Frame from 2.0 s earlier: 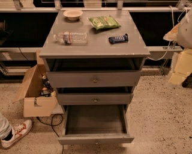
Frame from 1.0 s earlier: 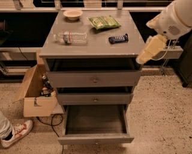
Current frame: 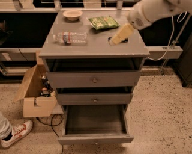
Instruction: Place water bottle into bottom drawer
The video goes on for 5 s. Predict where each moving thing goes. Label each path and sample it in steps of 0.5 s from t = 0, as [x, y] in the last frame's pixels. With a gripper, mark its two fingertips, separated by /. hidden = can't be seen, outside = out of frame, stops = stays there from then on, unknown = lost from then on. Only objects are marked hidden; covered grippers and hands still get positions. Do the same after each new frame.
clear plastic water bottle: [71, 38] [71, 38] [71, 38] [71, 38] [71, 38] [71, 38] [70, 38] [71, 30] [73, 28] [75, 30] [74, 36]
robot gripper with yellow fingers: [111, 44]/[125, 15] [97, 39]/[111, 13] [85, 40]/[98, 16] [77, 42]/[88, 18] [72, 44]/[81, 19] [71, 45]/[79, 25] [73, 44]/[76, 34] [76, 38]/[80, 27] [80, 38]/[85, 24] [83, 41]/[88, 25] [83, 47]/[86, 31]

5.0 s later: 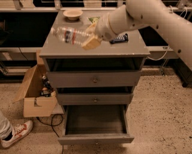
clear plastic water bottle: [74, 36] [72, 62] [71, 82] [79, 90] [87, 101] [91, 108] [91, 112] [93, 115] [96, 118] [98, 119] [99, 118]
robot gripper with yellow fingers: [83, 47]/[86, 31] [81, 71]/[83, 56] [80, 89]/[82, 75] [86, 98]/[88, 85] [94, 109]/[95, 98] [97, 116]/[99, 106] [96, 119]/[98, 110] [98, 122]/[100, 113] [101, 125]/[103, 116] [102, 125]/[105, 117] [102, 125]/[106, 118]

